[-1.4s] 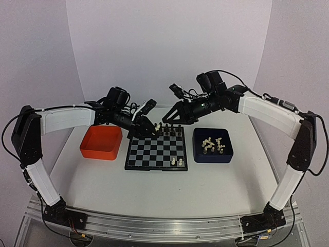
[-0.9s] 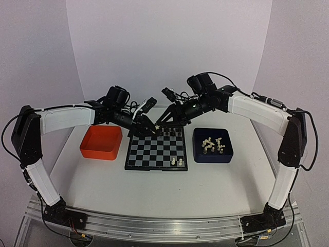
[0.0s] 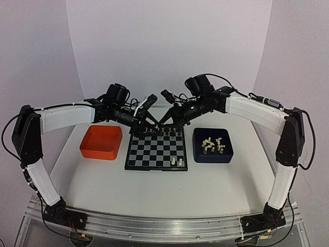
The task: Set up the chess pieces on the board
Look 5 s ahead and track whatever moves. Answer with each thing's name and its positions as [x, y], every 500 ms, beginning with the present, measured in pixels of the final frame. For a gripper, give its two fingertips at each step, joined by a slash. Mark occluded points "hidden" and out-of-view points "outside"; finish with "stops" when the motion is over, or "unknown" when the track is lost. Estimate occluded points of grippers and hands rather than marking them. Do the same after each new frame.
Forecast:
white chess bishop: [157, 128] [159, 139] [162, 151] [163, 157] hidden hidden [166, 162] stops
robot's left gripper: [160, 125]/[160, 133] [141, 122]/[151, 133] [95, 112]/[112, 107] [93, 112]/[111, 106] [93, 112]/[111, 107] [93, 112]/[111, 106] [93, 113]/[111, 107] [93, 113]/[111, 107] [94, 113]/[112, 108] stops
robot's right gripper: [159, 126]/[160, 126] [167, 131]/[168, 131] [163, 152]/[164, 151] [163, 158]/[164, 158] [165, 159]/[166, 158] [166, 159]/[166, 158] [166, 160]/[167, 160] [166, 161]/[167, 160] [166, 162]/[167, 160] [165, 162]/[169, 159] [159, 159]/[171, 149]

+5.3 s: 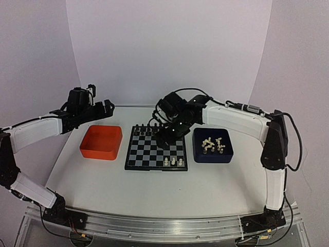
robot's left gripper: [96, 111]/[113, 107] [96, 108]/[113, 103] [105, 104]/[122, 99] [109, 92]/[126, 87] stops
robot's right gripper: [159, 145]/[175, 135] [194, 117]/[211, 115] [212, 124]/[226, 124] [212, 133]/[225, 129] [211, 137]/[224, 134] [210, 136]/[223, 133] [210, 136]/[223, 134] [212, 136]/[223, 135] [213, 137]/[222, 137] [214, 141]/[221, 141] [216, 142]/[222, 142]

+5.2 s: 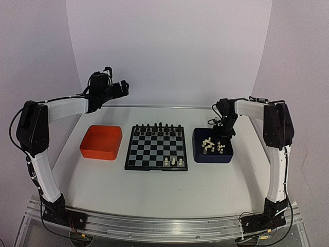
white chess king: [219, 144] [219, 144] [220, 145] [220, 145] [219, 143] [218, 142] [217, 136] [210, 121] [202, 115] [195, 112] [188, 109]
white chess piece: [222, 146] [222, 146] [222, 146] [222, 146] [220, 144] [216, 143] [215, 138] [209, 123] [202, 117] [195, 115] [188, 112]
robot's left gripper: [111, 90]/[128, 86] [111, 91]/[127, 87] [110, 92]/[127, 87] [109, 93]/[125, 89] [110, 92]/[126, 88] [113, 92]/[129, 88] [128, 90]/[142, 89] [163, 105]/[171, 109] [181, 116]/[182, 118] [186, 118]/[183, 120] [186, 115]/[183, 117]
robot's right gripper: [216, 142]/[221, 142] [216, 144]/[220, 143] [218, 144]/[220, 144] [218, 143]/[220, 143] [217, 140]/[219, 140] [216, 139]/[218, 139] [216, 132]/[218, 133] [208, 118]/[209, 118] [195, 102]/[195, 102] [186, 104]/[186, 104] [184, 106]/[184, 106]

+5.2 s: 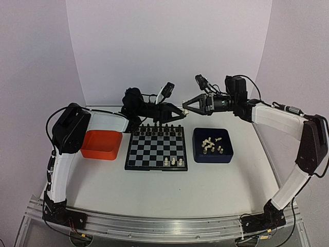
white chess king: [185, 108] [194, 109] [203, 110] [211, 112] [212, 118] [194, 129] [169, 141] [168, 137] [186, 131] [195, 129] [197, 129]
white chess piece: [186, 112] [188, 110] [192, 109] [195, 112] [195, 125] [181, 128] hidden [152, 125] [185, 122] [194, 125] hidden
robot's left gripper: [185, 115]/[183, 116] [184, 117]/[184, 118] [185, 122]/[185, 122] [196, 114]/[196, 114] [191, 130]/[192, 130] [174, 129]/[174, 130] [136, 127]/[137, 127] [146, 128]/[147, 128] [190, 125]/[191, 125] [197, 130]/[198, 130] [196, 133]/[199, 133]
robot's right gripper: [184, 106]/[184, 107] [184, 105]/[184, 106] [194, 109]/[195, 109] [210, 112]/[211, 112] [212, 116]/[213, 116] [193, 128]/[193, 127] [163, 142]/[163, 142] [164, 138]/[164, 138] [186, 129]/[187, 128] [194, 127]/[196, 126] [196, 126]/[198, 125]

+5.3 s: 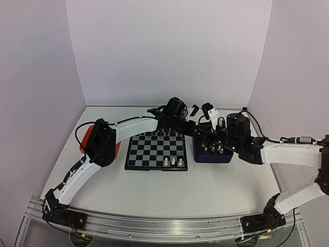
white chess king: [198, 129] [200, 128] [200, 129] [197, 130] [187, 132] [185, 130] [185, 130] [180, 131] [158, 136] [159, 149] [160, 156]
robot's left gripper: [195, 132]/[201, 133] [196, 131]/[202, 133] [194, 130]/[203, 132] [172, 108]/[182, 107] [178, 117]/[186, 115] [179, 123]/[185, 121] [185, 126]/[185, 126] [179, 127]/[180, 127] [155, 133]/[156, 133] [156, 153]/[158, 154] [160, 152]/[162, 153]
robot's right gripper: [197, 127]/[198, 126] [198, 127]/[200, 126] [200, 127]/[201, 126] [196, 129]/[197, 128] [185, 131]/[186, 130] [184, 130]/[185, 128] [184, 129]/[185, 128] [180, 135]/[189, 123] [195, 128]/[211, 119] [200, 125]/[217, 119] [202, 125]/[219, 119]

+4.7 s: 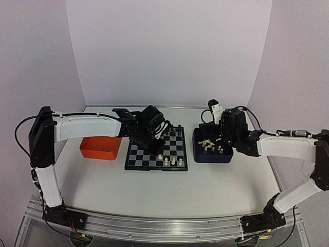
robot's left gripper: [159, 152]/[161, 152] [160, 154]/[162, 155] [160, 157]/[162, 158] [160, 158]/[161, 159] [160, 158]/[161, 159] [158, 156]/[163, 159] [154, 149]/[167, 157] [148, 116]/[168, 123] [127, 106]/[146, 103] [117, 102]/[134, 97] [114, 98]/[131, 93]
robot's right gripper: [200, 125]/[218, 119] [202, 126]/[220, 119] [203, 126]/[220, 119] [203, 126]/[220, 119] [203, 126]/[221, 119] [204, 126]/[221, 118] [203, 126]/[221, 118] [203, 126]/[222, 118] [205, 124]/[224, 120] [211, 128]/[227, 128] [209, 137]/[226, 136]

